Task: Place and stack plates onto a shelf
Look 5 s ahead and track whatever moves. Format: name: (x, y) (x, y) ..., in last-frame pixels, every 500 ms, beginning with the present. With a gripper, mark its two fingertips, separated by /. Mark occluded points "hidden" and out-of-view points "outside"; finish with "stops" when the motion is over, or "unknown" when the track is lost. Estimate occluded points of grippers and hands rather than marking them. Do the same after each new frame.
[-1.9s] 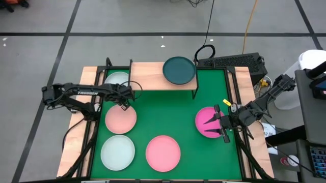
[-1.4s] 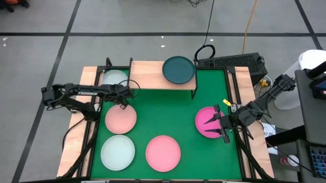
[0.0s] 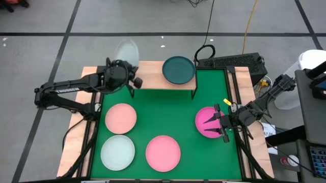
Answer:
white plate: (127, 55) (152, 59) (177, 64) (180, 68) stops
robot's left gripper: (139, 67)/(139, 67) (170, 67)/(170, 67) (178, 80)/(178, 81) (178, 80)/(178, 82) (176, 76)/(176, 79) (157, 80)/(158, 83) (153, 97)/(154, 100) (151, 101)/(152, 104) stops
robot's right gripper: (204, 130)/(203, 124) (204, 130)/(203, 124) (204, 130)/(203, 124) (204, 130)/(203, 124) (204, 130)/(203, 124) (204, 130)/(203, 124) (201, 128)/(200, 122) (199, 131)/(199, 126) (204, 134)/(204, 129) (204, 136)/(204, 132) (204, 135)/(204, 132)

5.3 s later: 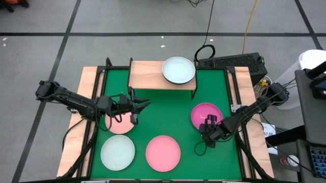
magenta plate: (207, 117) (180, 116) (162, 92) (144, 67) (146, 68) stops
robot's left gripper: (150, 99)/(150, 102) (138, 89)/(138, 92) (129, 80)/(130, 82) (127, 75)/(128, 77) (129, 76)/(130, 79) (129, 77)/(130, 79) (130, 78)/(131, 80) (136, 90)/(137, 93) (139, 104)/(140, 106) (134, 128)/(135, 130) (130, 129)/(131, 131)
robot's right gripper: (203, 133)/(203, 133) (184, 131)/(184, 131) (163, 96)/(163, 96) (146, 83)/(146, 83) (148, 84)/(148, 84) (149, 83)/(149, 81) (148, 83)/(148, 78) (171, 108)/(171, 102) (193, 121)/(192, 115) (196, 129)/(194, 123) (196, 129)/(194, 123)

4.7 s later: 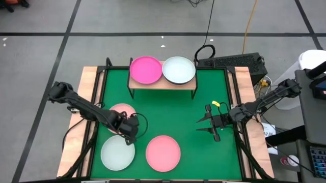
peach plate: (121, 118) (121, 118) (130, 105) (139, 91) (148, 78) (147, 65) (148, 68) (147, 68) (147, 67) (144, 62) (146, 64)
robot's left gripper: (133, 130)/(134, 132) (130, 129)/(131, 131) (130, 128)/(131, 129) (138, 130)/(138, 130) (149, 96)/(149, 96) (148, 80)/(148, 80) (146, 78)/(146, 81) (144, 80)/(144, 83) (148, 81)/(148, 84) (146, 80)/(146, 80) (147, 81)/(147, 81)

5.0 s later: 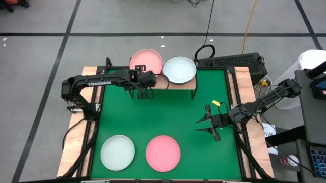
peach plate: (146, 64) (147, 65) (147, 70) stops
pink plate: (163, 154) (163, 154) (163, 154) (163, 154) (163, 154) (163, 154) (163, 154) (163, 154) (164, 143) (163, 118) (152, 73)
robot's left gripper: (147, 81)/(147, 81) (146, 80)/(146, 81) (145, 83)/(145, 86) (143, 80)/(144, 83) (150, 100)/(150, 101) (148, 107)/(148, 107) (146, 109)/(146, 109) (146, 109)/(146, 109) (146, 109)/(146, 109) (135, 95)/(135, 95) (132, 88)/(132, 88)
robot's right gripper: (196, 129)/(194, 124) (196, 129)/(194, 124) (196, 129)/(194, 124) (196, 129)/(194, 124) (195, 129)/(194, 124) (188, 140)/(186, 135) (185, 152)/(182, 148) (179, 152)/(176, 148) (176, 151)/(176, 151) (172, 133)/(172, 133) (156, 86)/(156, 86)

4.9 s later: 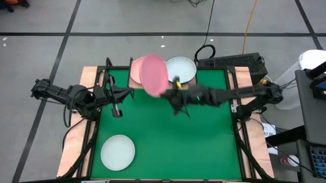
pink plate: (154, 75) (147, 64) (145, 65) (145, 67) stops
white plate: (118, 152) (118, 152) (118, 152) (118, 152) (118, 152) (118, 152) (118, 152) (118, 152) (118, 152) (120, 150) (124, 143)
robot's left gripper: (132, 88)/(132, 88) (133, 88)/(133, 88) (135, 90)/(135, 90) (135, 90)/(135, 90) (141, 105)/(141, 105) (139, 136)/(139, 136) (131, 147)/(131, 147) (131, 160)/(131, 163) (130, 164)/(131, 167) (129, 164)/(130, 166) (130, 163)/(130, 164)
robot's right gripper: (159, 95)/(159, 95) (152, 80)/(152, 80) (150, 79)/(150, 78) (154, 81)/(153, 77) (174, 92)/(174, 88) (193, 111)/(193, 106) (195, 118)/(195, 114) stops

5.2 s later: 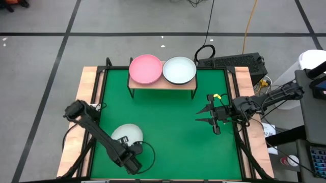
white plate: (126, 140) (142, 101) (144, 82) (146, 66) stops
robot's left gripper: (131, 156)/(131, 156) (143, 120)/(143, 120) (142, 82)/(142, 82) (144, 78)/(144, 79) (146, 83)/(146, 86) (143, 77)/(143, 81) (135, 85)/(136, 88) (131, 92)/(131, 95) (131, 97)/(131, 98) (132, 101)/(132, 101) (132, 101)/(132, 101)
robot's right gripper: (195, 119)/(195, 114) (195, 119)/(195, 114) (195, 119)/(195, 114) (195, 119)/(195, 114) (195, 119)/(195, 114) (207, 108)/(207, 103) (213, 107)/(213, 105) (213, 107)/(213, 107) (206, 111)/(206, 111) stops

